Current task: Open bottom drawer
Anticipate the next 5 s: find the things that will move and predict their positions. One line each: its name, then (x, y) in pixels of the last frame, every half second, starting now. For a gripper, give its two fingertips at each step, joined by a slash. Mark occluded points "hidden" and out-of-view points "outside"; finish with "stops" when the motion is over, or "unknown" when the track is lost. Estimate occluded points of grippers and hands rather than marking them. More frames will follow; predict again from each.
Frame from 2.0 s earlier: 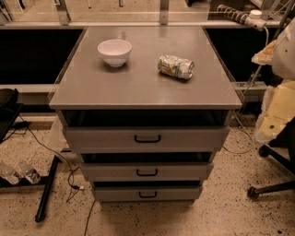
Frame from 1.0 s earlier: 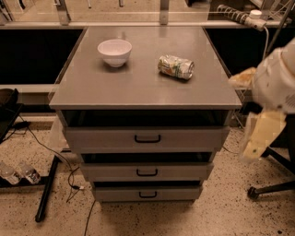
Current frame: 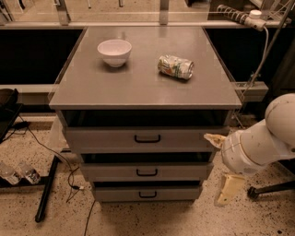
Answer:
robot gripper with yellow fingers: (204, 136)/(219, 204) (202, 139)/(215, 204) (200, 146)/(207, 203) (199, 153)/(203, 206) (198, 159)/(201, 209) (195, 163)/(197, 212) (190, 168)/(192, 214) (190, 174)/(191, 218) (187, 182)/(189, 225) (184, 186)/(187, 229) (182, 181)/(186, 223)

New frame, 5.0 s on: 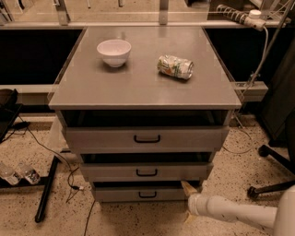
robot gripper with yellow fingers: (182, 181)/(186, 223) (186, 181)/(188, 217) (185, 181)/(185, 217) (183, 181)/(182, 218) (180, 181)/(180, 219) (180, 180)/(178, 214) (182, 179)/(178, 210) (182, 179)/(178, 211) (181, 180)/(177, 207) (178, 184)/(176, 202) (178, 187)/(176, 200)

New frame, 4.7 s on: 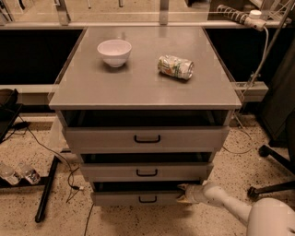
gray drawer with black handle: (147, 195) (147, 195) (147, 195) (147, 196) (147, 199) (147, 202) (147, 203) stops
robot gripper with yellow fingers: (177, 186)/(176, 200) (178, 187)/(176, 200) (178, 188)/(177, 201) (178, 189)/(177, 202) (181, 194)/(180, 210) (183, 199)/(182, 213) (183, 202)/(183, 215) (184, 203)/(183, 216) (184, 203)/(183, 216) (187, 200)/(185, 221) (188, 204)/(187, 221)

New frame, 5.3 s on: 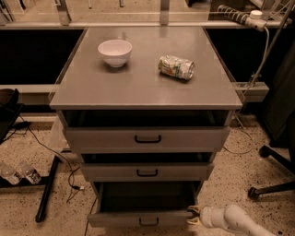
robot gripper with yellow fingers: (188, 208)/(187, 221) (188, 209)/(187, 222) (189, 212)/(189, 226) (190, 210)/(188, 226) (190, 207)/(188, 225) (195, 199)/(195, 234) (194, 201)/(196, 234) (191, 208)/(192, 234) (189, 215)/(188, 234) (187, 220)/(186, 231) (187, 220)/(186, 231)

